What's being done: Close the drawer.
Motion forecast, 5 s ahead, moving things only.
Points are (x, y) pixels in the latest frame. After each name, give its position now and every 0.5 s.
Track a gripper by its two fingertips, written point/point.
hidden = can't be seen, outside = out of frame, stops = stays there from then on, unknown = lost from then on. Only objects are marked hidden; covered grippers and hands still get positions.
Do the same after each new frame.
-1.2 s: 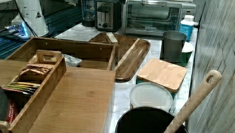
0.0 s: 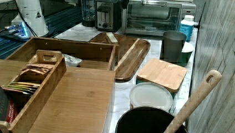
wooden drawer: (66, 57) (66, 57) (66, 57) (66, 57) (66, 57) (66, 57) (66, 58) (65, 59) (63, 62) (60, 67) hidden
robot gripper: outside outside outside (96, 38)/(97, 37) (95, 38)/(96, 37) (86, 41)/(87, 41) (81, 44)/(82, 44) (83, 47)/(84, 46) (83, 50)/(84, 49) (80, 53)/(82, 53) (76, 60)/(78, 59)

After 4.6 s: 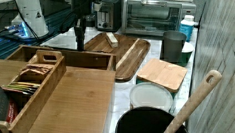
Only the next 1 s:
robot gripper: (80, 54)/(81, 53) (75, 61)/(77, 60) (71, 68)/(72, 67)

